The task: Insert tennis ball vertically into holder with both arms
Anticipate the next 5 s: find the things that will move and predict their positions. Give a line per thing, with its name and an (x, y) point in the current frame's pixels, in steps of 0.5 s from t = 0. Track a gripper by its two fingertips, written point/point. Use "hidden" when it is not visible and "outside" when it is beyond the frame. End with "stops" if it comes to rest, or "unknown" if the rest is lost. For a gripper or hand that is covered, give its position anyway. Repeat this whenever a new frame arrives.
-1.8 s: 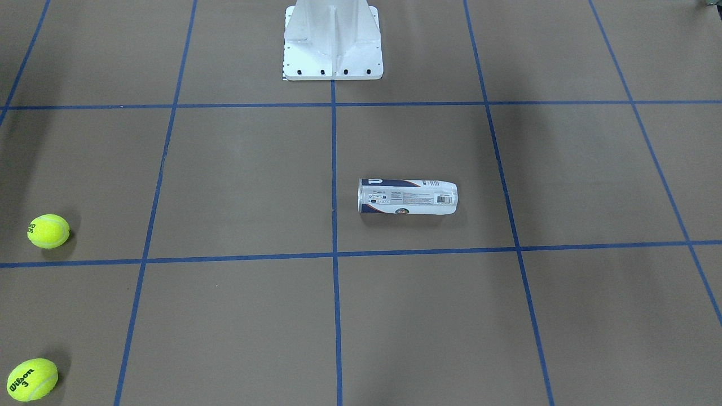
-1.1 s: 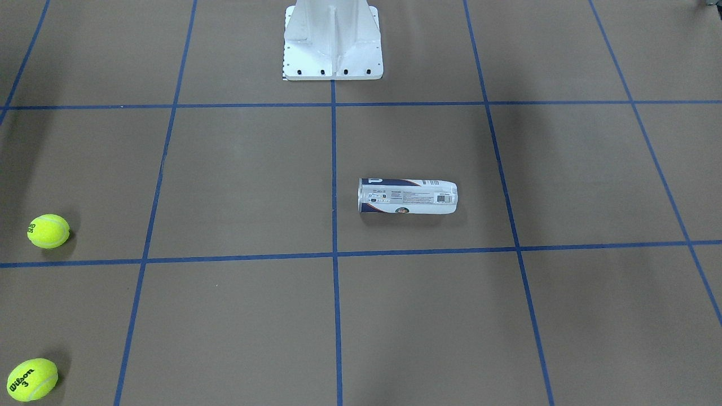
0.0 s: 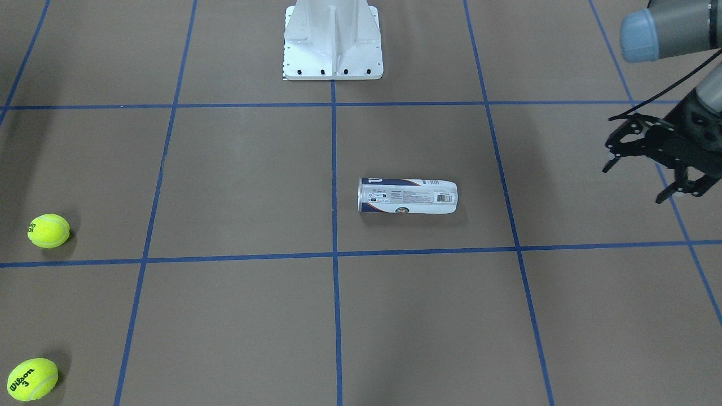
robot's left gripper: (682, 197)/(630, 171) (510, 192)/(479, 154) (398, 190)/(383, 149) (367, 202)/(359, 164) (365, 210)/(359, 173) stops

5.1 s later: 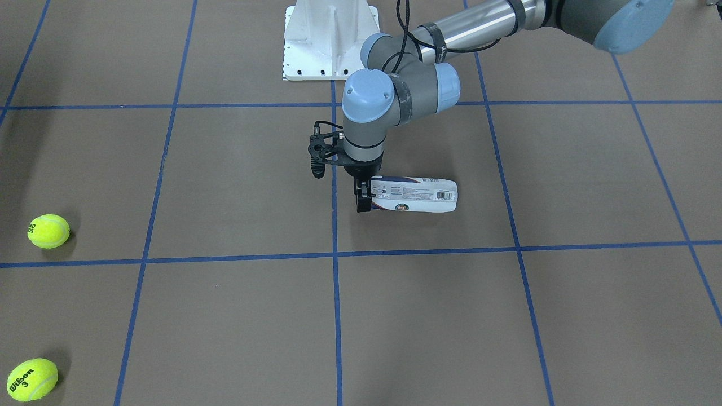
white and blue tennis ball can: (408, 194) (387, 190) (366, 187) (351, 187) (339, 187) (341, 192) (347, 199) (351, 205) stops
robot's left gripper: (361, 210)/(358, 178) (354, 207)/(352, 180) (327, 196)/(323, 168) (310, 194)/(290, 165) (331, 180)/(301, 148) (357, 195)/(325, 162) (363, 196)/(333, 165) (363, 201)/(333, 171) stops

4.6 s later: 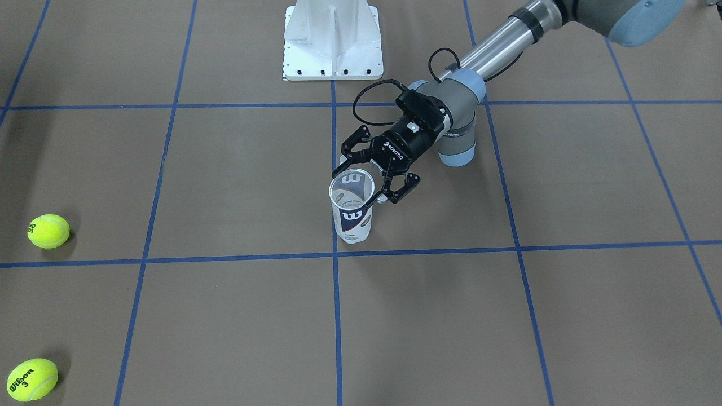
robot's left gripper: (363, 206)/(334, 177) (364, 205)/(333, 174) (365, 203)/(330, 168) (358, 179)/(320, 140) (419, 156)/(377, 120) (464, 166)/(429, 135) (469, 180)/(435, 152) stops
robot's right gripper: outside outside outside outside outside outside outside (20, 186)/outside (52, 203)/(6, 213) (57, 212)/(10, 222) (65, 225)/(19, 234)

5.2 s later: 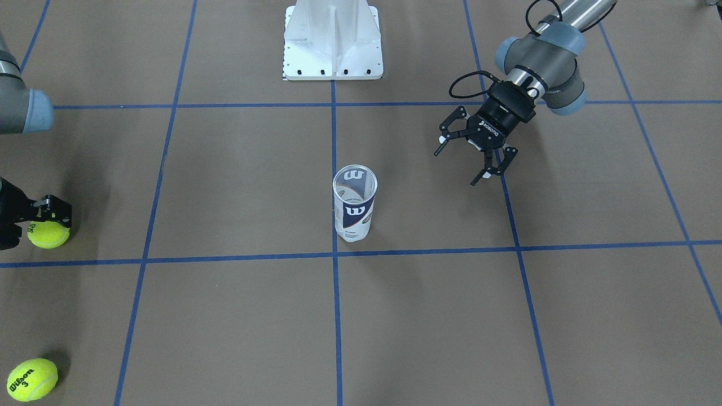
yellow tennis ball: (49, 231) (49, 231) (51, 235) (54, 242) (83, 249) (111, 254) (131, 251) (141, 249) (150, 247) (154, 246) (158, 245)
robot's left gripper: (469, 185)/(436, 158) (469, 185)/(436, 158) (467, 185)/(433, 158) (448, 194)/(415, 167) (416, 202)/(386, 174) (389, 200)/(361, 171) (372, 207)/(344, 178) (377, 214)/(348, 185) (377, 216)/(348, 188) (372, 221)/(343, 192) (375, 225)/(345, 197)
robot's right gripper: (66, 226)/(19, 235) (70, 227)/(26, 236) (69, 234)/(36, 242) (86, 245)/(52, 254) (114, 250)/(80, 259) (134, 250)/(100, 259) (155, 247)/(122, 255) (168, 245)/(135, 253) (175, 243)/(141, 251) stops

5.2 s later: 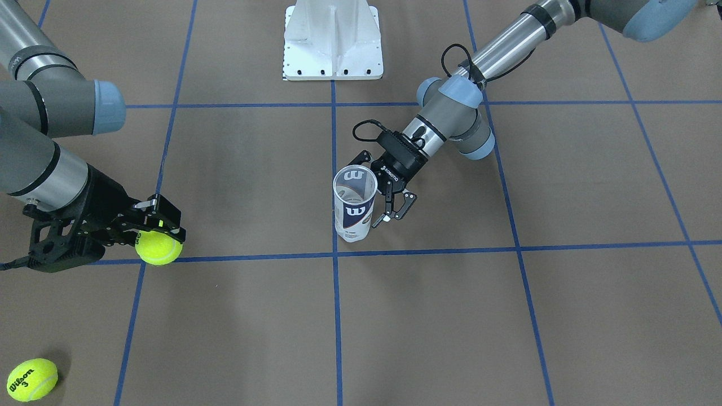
yellow tennis ball: (159, 245) (168, 243) (193, 227) (220, 209) (247, 196) (275, 187) (305, 183) (334, 179) (344, 182) (349, 184) (351, 185)
robot's left gripper: (372, 226)/(343, 198) (363, 227)/(333, 198) (361, 229)/(332, 200) (362, 230)/(333, 201) (363, 231)/(333, 202) (362, 231)/(333, 203) (358, 230)/(334, 207) stops
robot's right gripper: (182, 241)/(149, 249) (192, 239)/(158, 248) (213, 230)/(180, 238) (247, 204)/(213, 213) (273, 191)/(239, 202) (297, 180)/(262, 193) (323, 171)/(288, 185) (355, 175)/(320, 189) (369, 179)/(334, 192) (371, 179)/(336, 192) (377, 173)/(329, 190)

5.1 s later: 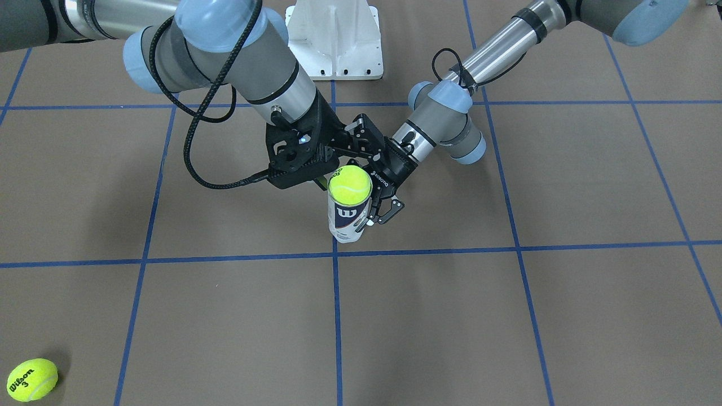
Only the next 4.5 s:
yellow tennis ball: (351, 185) (351, 186) (351, 186) (351, 189) (351, 199) (351, 206) stops
robot's right gripper: (377, 172)/(329, 189) (376, 173)/(328, 189) (365, 182)/(347, 189) (354, 189)/(354, 189) (354, 190)/(354, 190) (316, 220)/(316, 220) (133, 320)/(132, 320) (95, 351)/(52, 359) (70, 365)/(7, 379) (52, 376)/outside

